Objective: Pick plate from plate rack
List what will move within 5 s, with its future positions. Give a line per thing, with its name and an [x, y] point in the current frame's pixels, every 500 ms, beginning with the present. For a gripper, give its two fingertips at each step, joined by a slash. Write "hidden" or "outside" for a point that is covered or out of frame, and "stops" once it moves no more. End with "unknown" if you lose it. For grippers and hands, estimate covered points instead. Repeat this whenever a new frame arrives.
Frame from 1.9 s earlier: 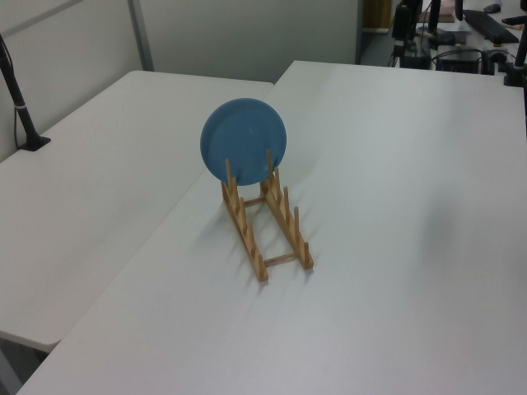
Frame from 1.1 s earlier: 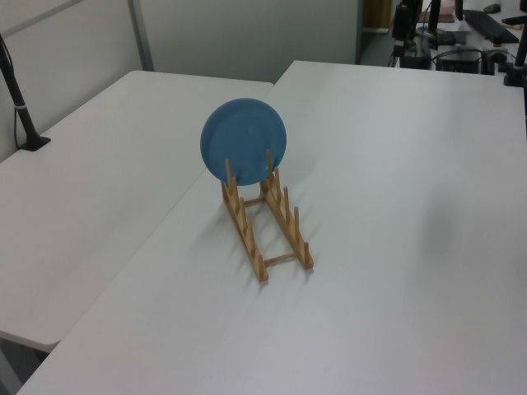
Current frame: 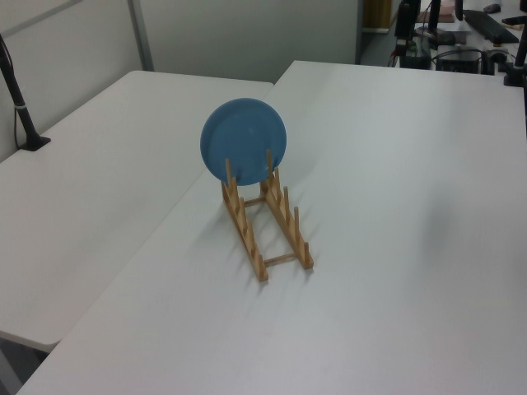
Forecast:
blue plate: [244, 142] [244, 142] [244, 142] [244, 142] [244, 142] [244, 142] [244, 142] [242, 142] [225, 131] [217, 122] [215, 99]
robot gripper: [400, 55]/[399, 51] [355, 37]/[358, 34] [309, 46]/[313, 41] [273, 80]/[277, 72] [256, 102]/[258, 94] [249, 112]/[250, 103] [248, 114]/[249, 105] [251, 110]/[250, 107] [252, 108]/[252, 105] [251, 101]/[251, 99] [251, 80]/[251, 77]

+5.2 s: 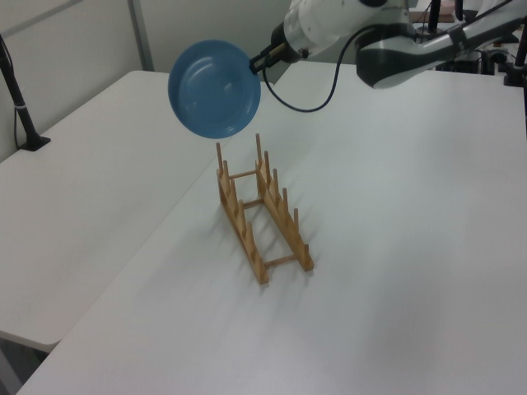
blue plate: [214, 89] [247, 82] [325, 89] [382, 113] [405, 148] [404, 174] [400, 182] stops
robot gripper: [252, 70]/[252, 67] [281, 60]/[281, 58] [344, 61]/[344, 59] [386, 84]/[386, 82] [401, 122]/[400, 119] [400, 149]/[400, 146] [396, 158]/[395, 154] [393, 153]/[392, 146] [389, 98]/[389, 91] [402, 47]/[401, 43] [385, 44]/[385, 39]

